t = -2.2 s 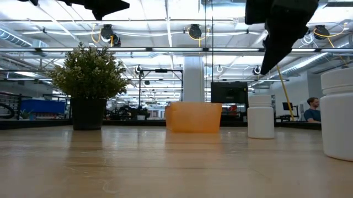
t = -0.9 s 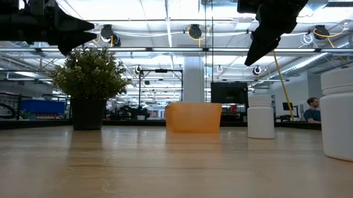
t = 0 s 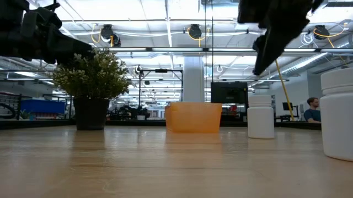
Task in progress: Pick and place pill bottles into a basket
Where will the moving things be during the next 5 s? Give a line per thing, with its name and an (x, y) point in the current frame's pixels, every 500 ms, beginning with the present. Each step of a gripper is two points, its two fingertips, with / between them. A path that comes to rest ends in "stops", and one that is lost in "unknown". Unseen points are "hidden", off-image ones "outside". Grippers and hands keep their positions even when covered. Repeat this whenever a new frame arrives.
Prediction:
white pill bottle: (260, 117) (260, 117) (260, 117) (260, 117) (239, 97) (209, 62) (201, 76) hidden hidden hidden hidden
robot's right gripper: (262, 62)/(256, 71) (265, 90)/(257, 96) (262, 93)/(255, 99) (265, 98)/(258, 104) (252, 96)/(247, 98) (208, 41)/(207, 45) (203, 63)/(204, 66) (204, 95)/(204, 97) (204, 103)/(204, 104) (199, 101)/(201, 104) (201, 73)/(202, 80)

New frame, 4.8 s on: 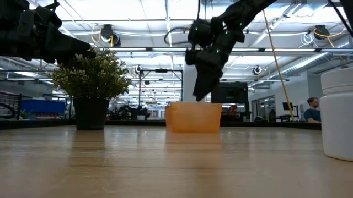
white pill bottle: (349, 114) (349, 114) (349, 114) (349, 114) (349, 114) (349, 114) (345, 114) (328, 113) (316, 115) (312, 115) (312, 115)
robot's right gripper: (198, 93)/(200, 97) (226, 30)/(219, 48) (345, 21)/(305, 62) outside/(316, 74) outside/(305, 59) (337, 45)/(298, 72) (346, 43)/(299, 69) outside/(325, 93) outside/(308, 94) (337, 69)/(292, 91) (325, 68)/(282, 89)

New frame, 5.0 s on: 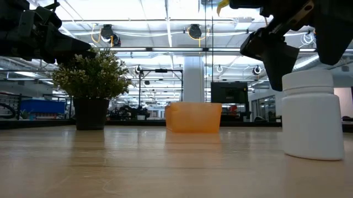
white pill bottle: (312, 115) (307, 114) (302, 113) (297, 112) (244, 79) (202, 58) (206, 88) (209, 105) (209, 112) (207, 114) (206, 115)
robot's right gripper: (325, 68)/(282, 89) (327, 79)/(283, 97) (326, 93)/(281, 107) (308, 98)/(287, 105) (237, 72)/(228, 76) (206, 46)/(206, 49) (210, 78)/(209, 80) (214, 95)/(213, 97) (213, 103)/(212, 104) (212, 107)/(211, 108) (211, 103)/(210, 107)

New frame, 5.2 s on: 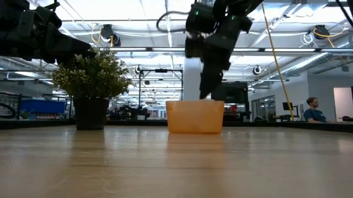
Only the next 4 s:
robot's left gripper: (97, 54)/(91, 46) (97, 54)/(91, 46) (97, 54)/(91, 46) (97, 54)/(91, 46) (97, 55)/(91, 47) (96, 58)/(89, 50) (94, 61)/(86, 53) (94, 62)/(86, 53) unknown
robot's right gripper: (205, 90)/(205, 97) (220, 12)/(216, 29) (275, 6)/(265, 25) (276, 24)/(267, 38) (273, 48)/(266, 59) (274, 55)/(267, 65) stops

